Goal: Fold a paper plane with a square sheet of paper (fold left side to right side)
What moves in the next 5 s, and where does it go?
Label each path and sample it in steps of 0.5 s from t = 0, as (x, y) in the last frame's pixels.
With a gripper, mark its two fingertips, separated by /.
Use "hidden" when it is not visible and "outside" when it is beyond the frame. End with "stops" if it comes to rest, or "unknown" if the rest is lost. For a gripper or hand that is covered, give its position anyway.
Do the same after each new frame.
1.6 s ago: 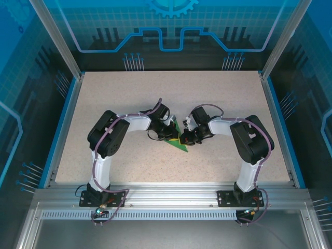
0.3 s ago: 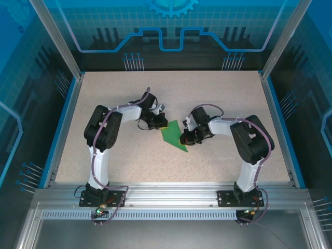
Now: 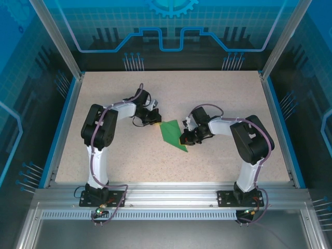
robot's left gripper: (161, 122)/(161, 122) (167, 122)/(167, 122) (175, 134)/(175, 134) stops
robot's right gripper: (181, 145)/(181, 145) (181, 145)/(181, 145) (181, 144)/(181, 144) (183, 146)/(183, 146) (181, 150)/(181, 150) (182, 150)/(182, 150) (183, 150)/(183, 150) (188, 153)/(188, 153) (187, 146)/(187, 146) (185, 147)/(185, 147) (191, 155)/(191, 155)

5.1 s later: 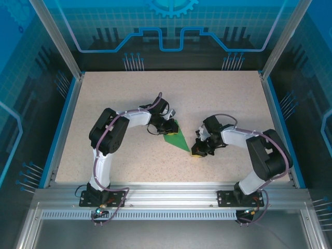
green folded paper: (174, 134) (173, 134) (173, 131) (173, 126) (173, 117) (173, 100) (174, 106) (175, 110) hidden hidden (185, 127)
robot's left gripper: (175, 133)/(177, 133) (166, 124)/(174, 122) (166, 130)/(173, 127) (174, 124)/(174, 124) (168, 102)/(168, 101) (169, 93)/(170, 93) (171, 97)/(171, 97) (167, 104)/(172, 101) (141, 96)/(154, 94) (120, 98)/(137, 94) (119, 100)/(136, 95)
robot's right gripper: (192, 155)/(192, 155) (193, 134)/(199, 134) (190, 131)/(201, 133) (185, 126)/(196, 130) (189, 121)/(197, 126) (179, 122)/(183, 127) (180, 110)/(181, 113) (181, 112)/(182, 112) (183, 112)/(184, 112) (187, 122)/(188, 121) (184, 131)/(185, 128)

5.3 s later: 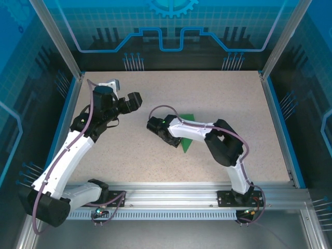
green folded paper: (185, 131) (185, 131) (185, 131) (185, 132) (182, 134) (177, 135) (178, 135) (178, 134) (177, 132) stops
robot's left gripper: (120, 101)/(138, 97) (140, 108)/(154, 104) (168, 122)/(179, 118) (176, 123)/(183, 121) (176, 126)/(176, 126) (172, 126)/(172, 126) (173, 125)/(173, 125) (173, 125)/(173, 125) (171, 126)/(174, 125) (167, 123)/(175, 127) (171, 142)/(181, 150)
robot's right gripper: (178, 140)/(184, 131) (182, 131)/(198, 122) (194, 122)/(211, 122) (195, 128)/(211, 128) (192, 128)/(204, 130) (185, 125)/(193, 127) (182, 126)/(186, 127) (184, 127)/(186, 128) (187, 128)/(187, 128) (185, 123)/(185, 123) (184, 122)/(184, 122)

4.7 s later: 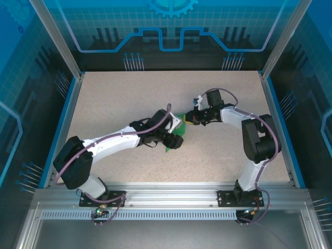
robot's left gripper: (170, 135)/(180, 141) (170, 140)/(181, 149) (170, 141)/(178, 147) (172, 143)/(175, 146) (175, 144)/(176, 145) (178, 140)/(179, 141) (179, 138)/(179, 138) (179, 136)/(180, 136) stops
robot's right gripper: (184, 120)/(184, 120) (184, 123)/(184, 123) (184, 124)/(184, 124) (183, 125)/(183, 125) (188, 121)/(193, 124) (199, 127)/(206, 130) (191, 128)/(198, 132) (185, 131)/(191, 134) (183, 130)/(188, 134) (181, 125)/(185, 128) (179, 123)/(182, 126)

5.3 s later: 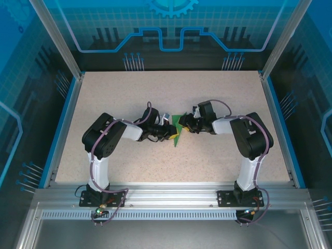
robot's left gripper: (178, 134)/(179, 134) (172, 135)/(175, 133) (172, 125)/(175, 122) (173, 127)/(176, 124) stops

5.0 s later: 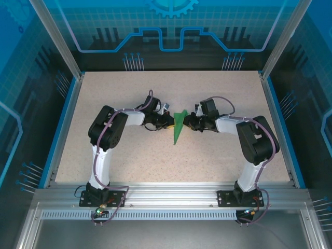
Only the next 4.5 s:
robot's left gripper: (175, 125)/(175, 125) (175, 125)/(175, 125) (175, 125)/(175, 125) (174, 125)/(176, 124) (172, 122)/(175, 120) (180, 132)/(182, 131) (179, 134)/(179, 134) (177, 137)/(177, 137) stops
robot's right gripper: (183, 123)/(185, 124) (181, 119)/(181, 119) (182, 122)/(182, 122) (182, 123)/(182, 123) (182, 123)/(182, 123) (182, 123)/(182, 123) (182, 123)/(182, 123) (182, 123)/(182, 123) (182, 123)/(182, 123) (182, 117)/(182, 117)

